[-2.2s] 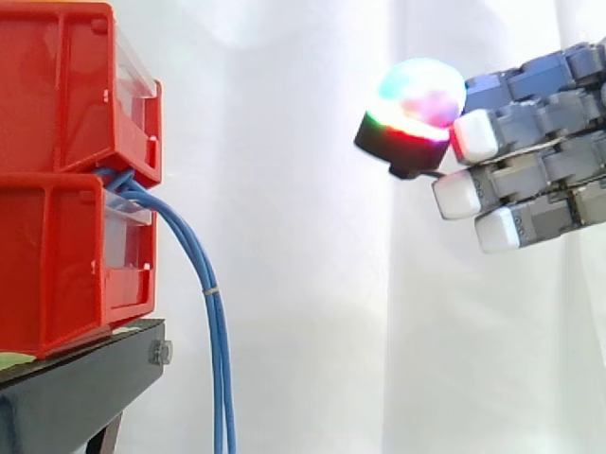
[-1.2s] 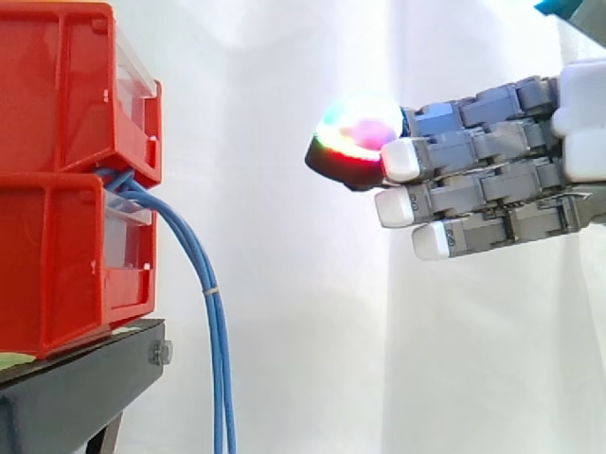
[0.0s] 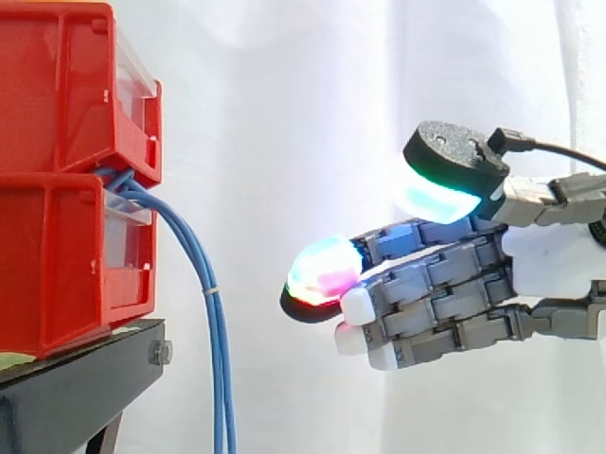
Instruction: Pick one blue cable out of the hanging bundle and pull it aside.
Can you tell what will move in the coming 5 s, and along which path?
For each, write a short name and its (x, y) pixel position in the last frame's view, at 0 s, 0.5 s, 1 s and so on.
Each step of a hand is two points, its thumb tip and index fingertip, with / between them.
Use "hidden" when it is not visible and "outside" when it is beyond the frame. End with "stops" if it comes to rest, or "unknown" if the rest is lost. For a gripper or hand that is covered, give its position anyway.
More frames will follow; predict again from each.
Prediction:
blue cable: (212, 276) (212, 276) (212, 276) (212, 276) (224, 273) (235, 271) (239, 270) (215, 275) (213, 278) (246, 266) (265, 253)
blue cable: (205, 282) (205, 282) (205, 282) (205, 282) (217, 280) (230, 279) (235, 279) (211, 284) (208, 285) (243, 276) (268, 266)
blue cable: (210, 287) (210, 287) (210, 287) (210, 287) (222, 283) (233, 279) (237, 277) (214, 284) (212, 284) (244, 272) (264, 258)
five-fingered robot hand: (411, 193)/(309, 273) (378, 218)/(288, 289) (345, 244)/(268, 304) (312, 270)/(247, 320) (295, 287)/(220, 351) (278, 305)/(193, 382) (267, 321)/(171, 410) (275, 326)/(173, 430) (281, 328)/(188, 442) (278, 304)/(201, 401) (280, 278)/(218, 363)

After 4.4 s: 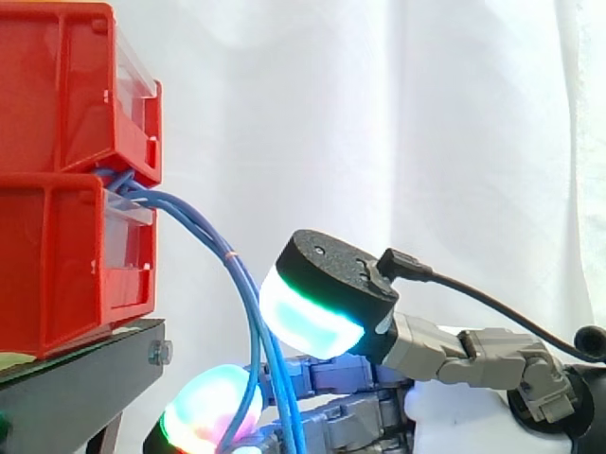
blue cable: (242, 269) (261, 256) (291, 239) (317, 225) (329, 219) (335, 215) (332, 214) (323, 215) (320, 210) (328, 202) (342, 206)
blue cable: (239, 278) (263, 268) (293, 252) (314, 235) (315, 221) (312, 212) (306, 213) (305, 217) (304, 214) (312, 208) (325, 212)
blue cable: (241, 275) (260, 261) (291, 241) (315, 224) (322, 215) (324, 208) (321, 207) (319, 211) (319, 207) (326, 200) (339, 203)
five-fingered robot hand: (277, 309)/(197, 409) (280, 283)/(215, 370) (294, 232)/(242, 316) (307, 188)/(262, 269) (307, 170)/(265, 244) (305, 162)/(268, 225) (301, 177)/(269, 215) (303, 171)/(266, 221) (304, 165)/(263, 215) (310, 163)/(269, 204) (320, 162)/(278, 204)

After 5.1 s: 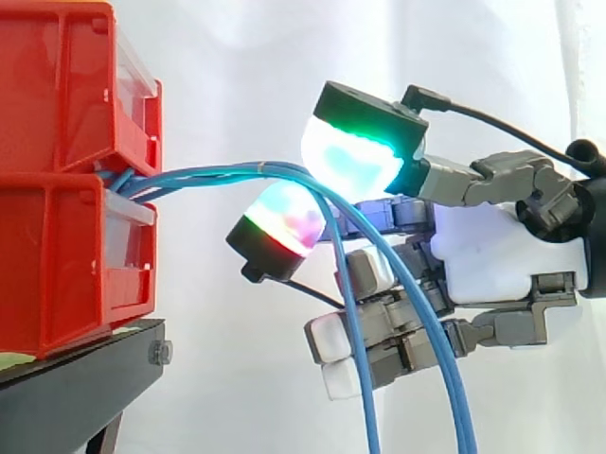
blue cable: (345, 207) (256, 269) (250, 265) (263, 258) (275, 251) (280, 248) (280, 249) (283, 242) (291, 245) (300, 240) (295, 252)
blue cable: (327, 214) (251, 270) (237, 270) (249, 262) (262, 255) (267, 252) (266, 252) (269, 247) (279, 248) (282, 243) (276, 254)
blue cable: (342, 204) (255, 271) (243, 271) (253, 262) (262, 253) (266, 250) (265, 250) (266, 242) (279, 247) (283, 241) (276, 253)
five-fingered robot hand: (320, 161)/(277, 203) (253, 244)/(210, 290) (240, 239)/(197, 286) (248, 228)/(212, 274) (257, 217)/(226, 263) (260, 213)/(232, 259) (259, 214)/(231, 260) (262, 205)/(232, 249) (267, 208)/(240, 250) (276, 205)/(241, 242) (276, 225)/(246, 265)

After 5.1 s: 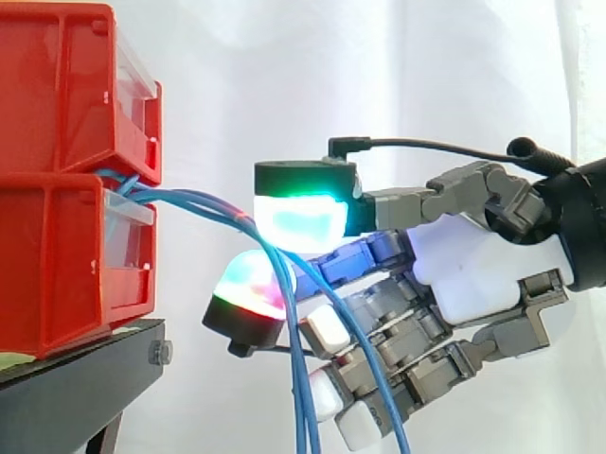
blue cable: (293, 257) (278, 269) (287, 261) (294, 223) (299, 230) (304, 233) (303, 222) (297, 216) (294, 224) (293, 234) (289, 247)
blue cable: (274, 259) (264, 265) (268, 261) (264, 229) (269, 233) (276, 234) (271, 224) (270, 220) (274, 229) (271, 236) (268, 242)
blue cable: (274, 258) (265, 266) (267, 261) (260, 226) (267, 232) (276, 233) (270, 221) (268, 217) (270, 226) (268, 234) (264, 243)
five-fingered robot hand: (275, 232)/(248, 274) (280, 253)/(246, 288) (271, 228)/(247, 283) (260, 167)/(232, 222) (262, 171)/(239, 228) (265, 190)/(247, 230) (263, 177)/(241, 213) (265, 167)/(237, 207) (265, 175)/(236, 217) (266, 182)/(237, 232) (271, 198)/(236, 245)

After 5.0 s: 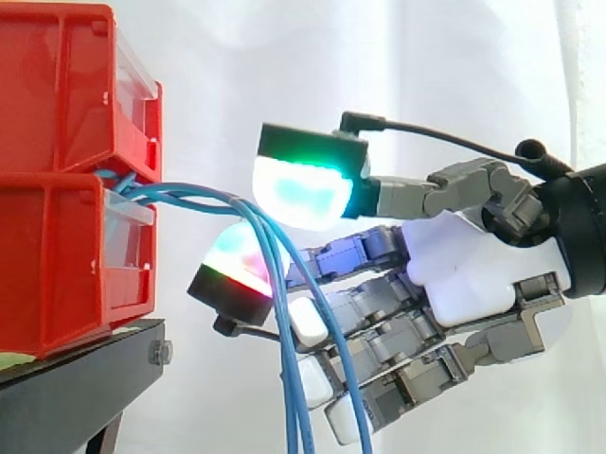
blue cable: (289, 247) (302, 241) (315, 235) (325, 239) (343, 213) (385, 181) (387, 178) (385, 176) (388, 180) (386, 181) (383, 154)
blue cable: (268, 242) (268, 239) (269, 237) (274, 236) (299, 213) (338, 171) (339, 167) (340, 165) (347, 169) (352, 174) (362, 147)
blue cable: (264, 243) (254, 247) (243, 251) (224, 266) (225, 265) (220, 272) stops
five-fingered robot hand: (271, 198)/(236, 245) (279, 213)/(233, 238) (287, 229)/(230, 230) (286, 217)/(238, 234) (289, 147)/(259, 207) (328, 115)/(302, 180) (334, 133)/(304, 176) (333, 119)/(306, 176) (357, 149)/(313, 179) (361, 159)/(323, 186) (359, 122)/(338, 164)

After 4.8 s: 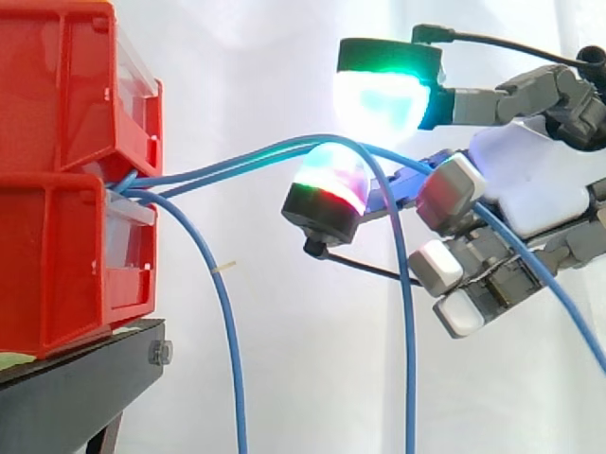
blue cable: (383, 153) (382, 155) (386, 154) (393, 155) (386, 160) (376, 166) (377, 167) (382, 166) (373, 162) stops
blue cable: (358, 149) (365, 145) (363, 143) (366, 145) (364, 154) (368, 166) (370, 168) (370, 168) (373, 165) stops
five-fingered robot hand: (353, 113)/(329, 164) (366, 131)/(345, 163) (369, 130)/(342, 160) (356, 126)/(346, 164) (383, 145)/(350, 173) (361, 151)/(356, 183) (377, 161)/(358, 184) (405, 173)/(359, 184) (401, 170)/(360, 182) (396, 165)/(360, 180) (386, 125)/(360, 183)

